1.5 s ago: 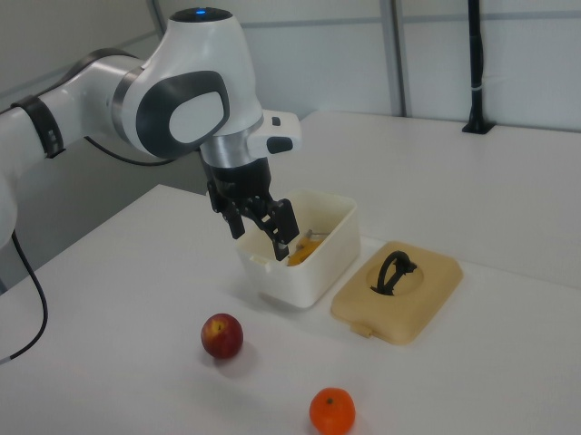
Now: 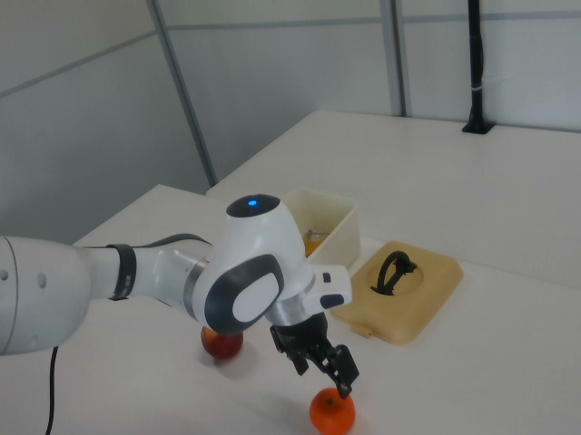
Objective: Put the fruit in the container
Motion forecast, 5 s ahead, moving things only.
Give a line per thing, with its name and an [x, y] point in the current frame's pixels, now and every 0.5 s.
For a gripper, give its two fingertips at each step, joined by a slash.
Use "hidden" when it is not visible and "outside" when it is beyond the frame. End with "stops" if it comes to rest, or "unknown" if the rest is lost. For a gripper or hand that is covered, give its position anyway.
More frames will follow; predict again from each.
orange: [332, 411] [335, 416] [323, 376] [300, 302] [282, 241] [288, 256] [295, 272] stops
red apple: [221, 336] hidden hidden hidden [221, 336] [221, 336] [221, 336] [222, 335] [223, 334] [240, 293] [259, 250]
gripper: [345, 391]/[306, 370] [362, 426]/[321, 407] [364, 425]/[333, 408] [330, 290]/[306, 269] [293, 258]/[279, 238] [291, 255]/[277, 232] [244, 287]/[219, 273] [220, 330]/[194, 318] [238, 350]/[215, 340] [244, 315]/[224, 303] [265, 251]/[246, 234]

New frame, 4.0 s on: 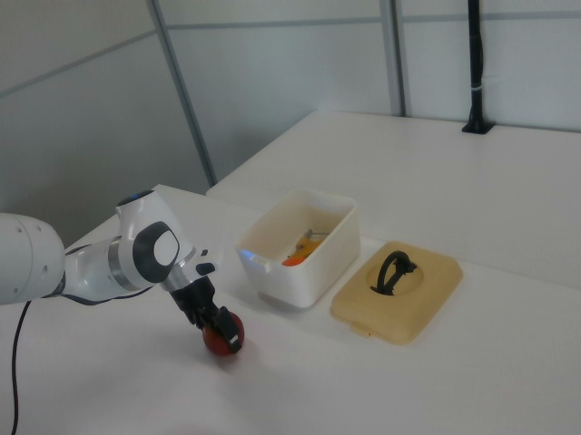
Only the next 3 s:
red apple: [223, 334] [242, 290] [260, 247] [278, 238] [293, 253] stops
gripper: [238, 350]/[216, 340] [245, 310]/[225, 298] [267, 250]/[248, 232] [291, 263]/[278, 241] [262, 262]/[236, 247] [256, 269]/[218, 258] [259, 268]/[220, 256]

